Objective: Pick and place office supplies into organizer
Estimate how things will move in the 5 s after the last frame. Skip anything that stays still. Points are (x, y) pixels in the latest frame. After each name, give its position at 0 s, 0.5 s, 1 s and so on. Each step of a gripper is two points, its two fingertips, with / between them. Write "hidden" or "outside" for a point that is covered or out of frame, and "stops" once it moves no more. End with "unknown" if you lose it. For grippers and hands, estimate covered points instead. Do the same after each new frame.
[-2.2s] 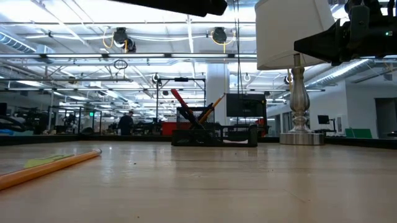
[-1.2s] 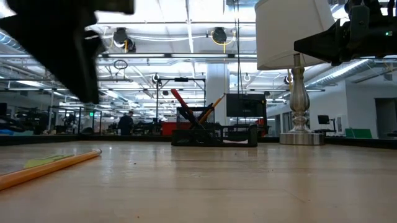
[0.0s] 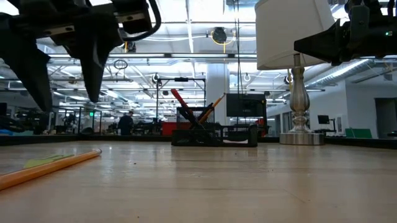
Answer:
yellow sticky note pad: (47, 161) (47, 161) (48, 162) (63, 155) (70, 154) (76, 153) (107, 140) (158, 120) (179, 116) (192, 117) (186, 138)
orange pencil: (41, 170) (41, 170) (50, 170) (91, 172) (94, 172) (97, 172) stops
robot's left gripper: (55, 115)/(98, 105) (44, 145)/(88, 140) (28, 162)/(77, 157) (28, 167)/(77, 162) (45, 165)/(80, 161) (77, 160)/(80, 160) (120, 142)/(122, 142) (168, 114)/(169, 114) (190, 111)/(190, 112) (206, 112)/(206, 113) (205, 112)/(206, 116)

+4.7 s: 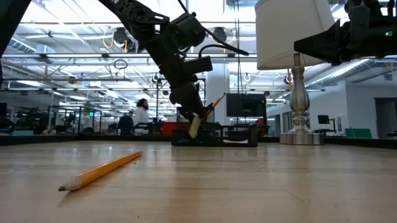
yellow sticky note pad: (195, 127) (180, 146) stops
robot's left gripper: (205, 112)/(205, 116) (193, 118)/(195, 121) (177, 128)/(179, 131) (176, 140)/(178, 142) (177, 148)/(180, 150) (180, 149)/(180, 149) (182, 147)/(184, 147) (181, 149)/(187, 148) (188, 148)/(193, 149) (190, 149)/(191, 149) (190, 141)/(192, 141)

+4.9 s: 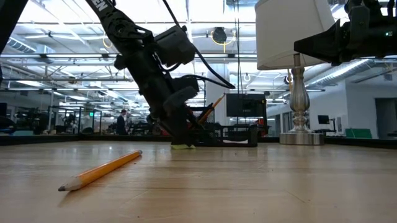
yellow sticky note pad: (183, 146) (182, 146) (182, 147) (181, 147) (184, 147) (185, 147) (183, 130) (181, 114) (193, 124) (202, 134) (204, 136)
robot's left gripper: (190, 145)/(192, 144) (190, 129)/(192, 128) (176, 139)/(181, 139) (175, 150)/(180, 152) (186, 156)/(189, 157) (186, 148)/(190, 149) (181, 107)/(185, 107) (185, 113)/(188, 112) (191, 109)/(194, 107) (194, 116)/(200, 109) (209, 74)/(189, 63)

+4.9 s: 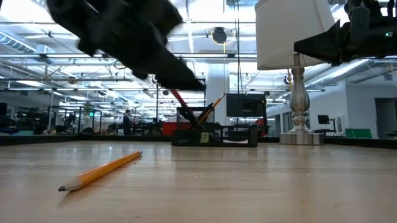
robot's left gripper: (207, 89)/(193, 77) (181, 83)/(170, 60) (149, 124)/(140, 118) (142, 137)/(173, 105) (132, 161)/(174, 143) (119, 175)/(167, 162) (120, 177)/(165, 161) (112, 131)/(153, 126) (123, 127)/(163, 120) (140, 126)/(179, 118) (129, 144)/(169, 147)

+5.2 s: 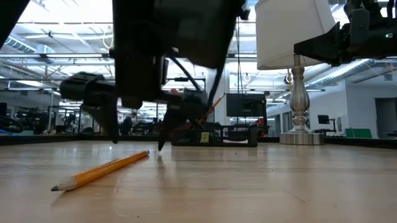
orange pencil: (100, 171) (100, 171) (100, 171) (100, 171) (100, 171) (100, 171) (100, 171) (100, 171) (100, 171) (105, 172) (89, 175)
robot's left gripper: (117, 142)/(158, 149) (125, 154)/(171, 153) (128, 156)/(173, 152) (116, 172)/(162, 171) (115, 177)/(160, 179) (123, 177)/(165, 178) (121, 161)/(168, 158) (123, 159)/(172, 158) (125, 159)/(167, 160) (136, 164)/(139, 164) (137, 159)/(139, 159)

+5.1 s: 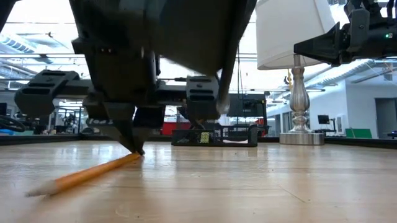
orange pencil: (86, 175) (96, 176) (107, 177) (109, 177) (109, 177) (107, 177) (157, 181) (182, 183) stops
robot's left gripper: (139, 154)/(140, 154) (143, 150)/(143, 150) (147, 135)/(147, 135) (140, 135)/(142, 135) (95, 156)/(110, 158) (89, 149)/(146, 151) (71, 150)/(129, 158) (69, 146)/(121, 156) (108, 102)/(156, 90) (136, 137)/(170, 131) (173, 103)/(208, 92)

